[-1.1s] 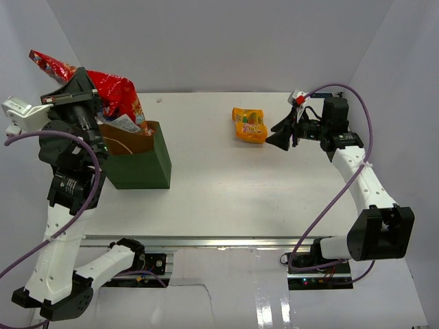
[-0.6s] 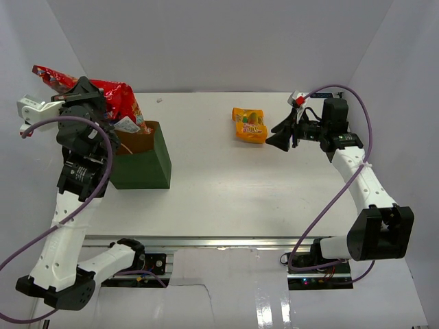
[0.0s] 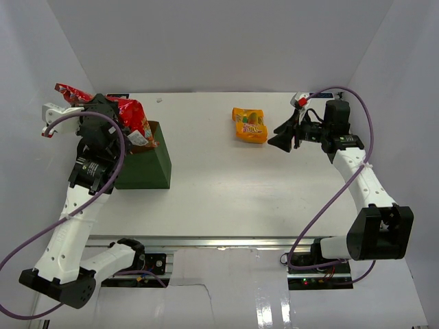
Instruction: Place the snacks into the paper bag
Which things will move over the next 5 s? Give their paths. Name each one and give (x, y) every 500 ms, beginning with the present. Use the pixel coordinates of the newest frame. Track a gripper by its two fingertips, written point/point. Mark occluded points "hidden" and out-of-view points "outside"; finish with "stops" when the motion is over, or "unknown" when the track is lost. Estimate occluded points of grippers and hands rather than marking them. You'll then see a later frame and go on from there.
red snack bag: (117, 117) (118, 122) (116, 121) (119, 125) (128, 139) (130, 151) stops
orange snack bag: (250, 125) (250, 125) (250, 125) (250, 125) (250, 125) (250, 125) (250, 126) (248, 126) (244, 129) (238, 137) (201, 130)
robot's left gripper: (98, 94)/(98, 94) (98, 101)/(98, 101) (94, 98)/(94, 98) (93, 100)/(93, 100) (98, 118)/(100, 95) (97, 102)/(101, 79) (147, 111)/(165, 111) (157, 119)/(173, 121) (157, 120)/(172, 122) (152, 115)/(168, 119) (138, 111)/(155, 122)
robot's right gripper: (268, 140)/(274, 131) (268, 142)/(274, 133) (268, 143)/(274, 134) (269, 143)/(274, 133) (269, 142)/(275, 133) (258, 134)/(270, 125) (248, 112)/(266, 110) (248, 121)/(265, 122) (246, 127)/(250, 127) (242, 132)/(242, 132) (206, 126)/(206, 125)

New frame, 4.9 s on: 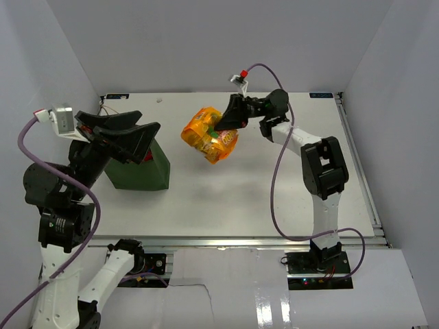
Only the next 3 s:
orange snack bag: (210, 135) (158, 102) (129, 126) (133, 145) hidden hidden hidden
robot's left gripper: (141, 111)/(158, 120) (126, 118)/(145, 133) (119, 124)/(139, 139) (118, 126)/(138, 142) (162, 129)/(177, 136) (199, 138)/(211, 143) unknown
robot's right gripper: (214, 126)/(214, 126) (162, 98)/(162, 97) (134, 121)/(134, 120) (128, 129)/(135, 107) (241, 110)/(258, 99) (289, 132)/(312, 126) unknown

